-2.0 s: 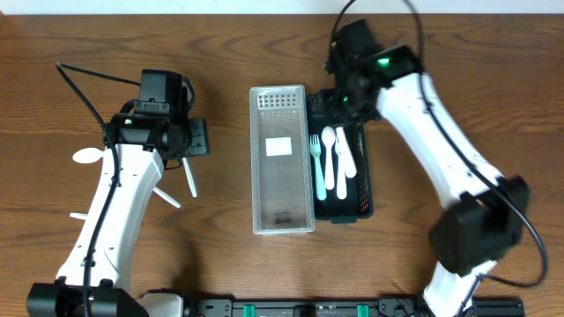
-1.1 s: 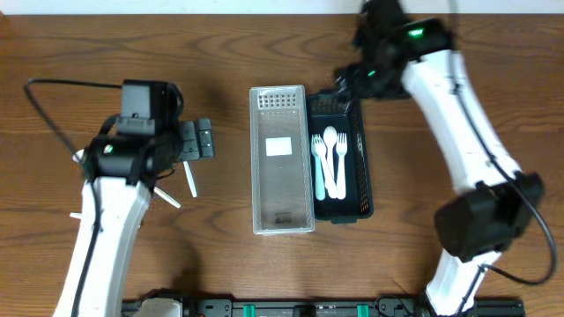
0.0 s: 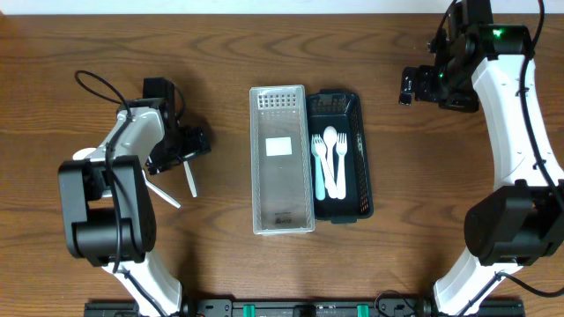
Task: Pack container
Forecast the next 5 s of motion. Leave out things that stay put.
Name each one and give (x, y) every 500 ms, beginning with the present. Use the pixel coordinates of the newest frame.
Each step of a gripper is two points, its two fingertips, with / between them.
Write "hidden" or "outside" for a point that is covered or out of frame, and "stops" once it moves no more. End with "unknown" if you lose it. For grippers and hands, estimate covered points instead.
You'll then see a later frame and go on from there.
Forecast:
white plastic spoon: (185, 160) (185, 160) (184, 161) (206, 138) (282, 167) (289, 188) stops
robot's left gripper: (166, 165)/(202, 151) (174, 167)/(195, 159) (184, 164)/(185, 164) (207, 132)/(208, 132) (284, 162)/(285, 162) (253, 152)/(284, 157) (108, 163)/(147, 131) (129, 190)/(156, 160) (142, 188)/(169, 159) (153, 183)/(164, 171) (159, 178)/(160, 177)

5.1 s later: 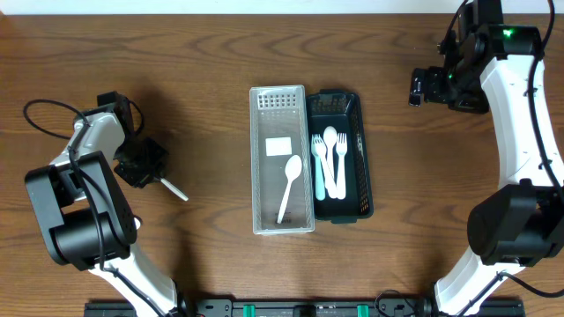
white plastic spoon: (158, 177) (212, 144) (268, 151) (284, 173) stops
white plastic spoon: (106, 220) (106, 220) (106, 220) (106, 220) (106, 220) (106, 220) (106, 220) (106, 220) (107, 218) (110, 214) (161, 196)
robot's left gripper: (159, 178)/(160, 177) (184, 134)/(185, 134) (278, 146)/(279, 147) (264, 152)/(287, 158) (75, 185)/(98, 138) (85, 233)/(90, 190) (102, 236)/(115, 199) (101, 231)/(116, 192) (107, 223)/(116, 200) (113, 213)/(114, 212) (124, 193)/(125, 193)

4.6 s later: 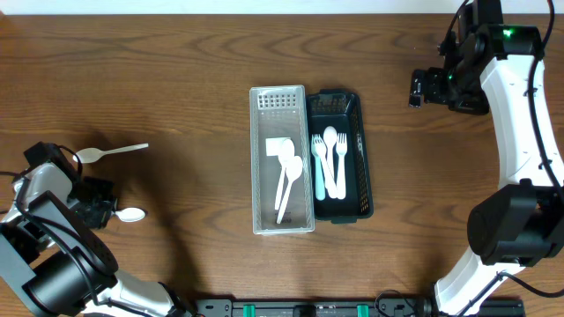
white plastic spoon: (110, 213) (180, 189) (249, 165) (269, 175) stops
robot's left gripper: (113, 213)/(114, 212) (135, 164)/(135, 163) (251, 150)/(252, 150) (270, 172)/(282, 176) (226, 95)/(261, 101) (88, 127)/(99, 85) (111, 157)/(108, 120) (113, 171)/(105, 135) (117, 170)/(109, 135) (115, 169)/(103, 135) (113, 187)/(103, 155)
robot's right gripper: (411, 102)/(456, 109) (411, 102)/(456, 109) (411, 102)/(456, 109) (411, 102)/(456, 109) (411, 103)/(456, 109) (411, 104)/(456, 111) (412, 108)/(456, 118) (412, 112)/(457, 123) (412, 115)/(457, 126) stops

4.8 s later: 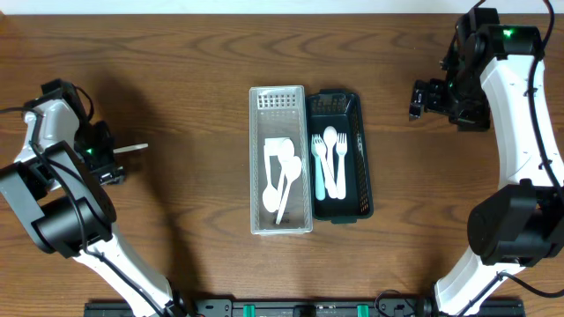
white plastic spoon: (109, 152) (109, 156) (109, 160) (110, 164) (112, 170) (114, 174) (114, 175) (136, 170) (190, 154) (245, 138) (270, 151)
robot's left gripper: (118, 183)/(108, 151) (112, 189)/(103, 157) (112, 192)/(103, 159) (112, 190)/(106, 165) (111, 184)/(108, 171) (111, 181)/(109, 175) (110, 179)/(110, 178) (111, 179)/(111, 178) (123, 143)/(124, 143) (239, 113)/(240, 114) (277, 144)/(278, 144)
robot's right gripper: (412, 118)/(457, 129) (412, 120)/(458, 130) (412, 122)/(458, 133) (412, 122)/(458, 133) (412, 124)/(458, 135) (412, 124)/(458, 135) (412, 124)/(458, 135) (412, 124)/(458, 135) (412, 113)/(457, 123) (411, 99)/(456, 107) (410, 106)/(455, 111)

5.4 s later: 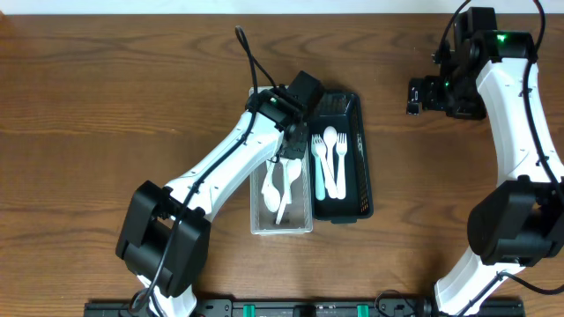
white plastic spoon: (285, 167) (278, 166) (271, 165) stops
robot's left gripper: (275, 144)/(287, 147) (241, 113)/(273, 116) (116, 31)/(166, 30) (72, 43)/(125, 40) (84, 79)/(143, 79) (124, 143)/(179, 148) (133, 155)/(185, 160) (148, 188)/(195, 193) (154, 204)/(199, 208) stops
robot's right gripper: (409, 110)/(453, 115) (406, 95)/(449, 99) (371, 8)/(415, 5) (392, 44)/(438, 43) (430, 119)/(480, 123) (431, 168)/(484, 171) (424, 193)/(474, 196) (424, 206)/(475, 209) (425, 175)/(477, 177) (410, 178)/(461, 174) (410, 178)/(460, 174)

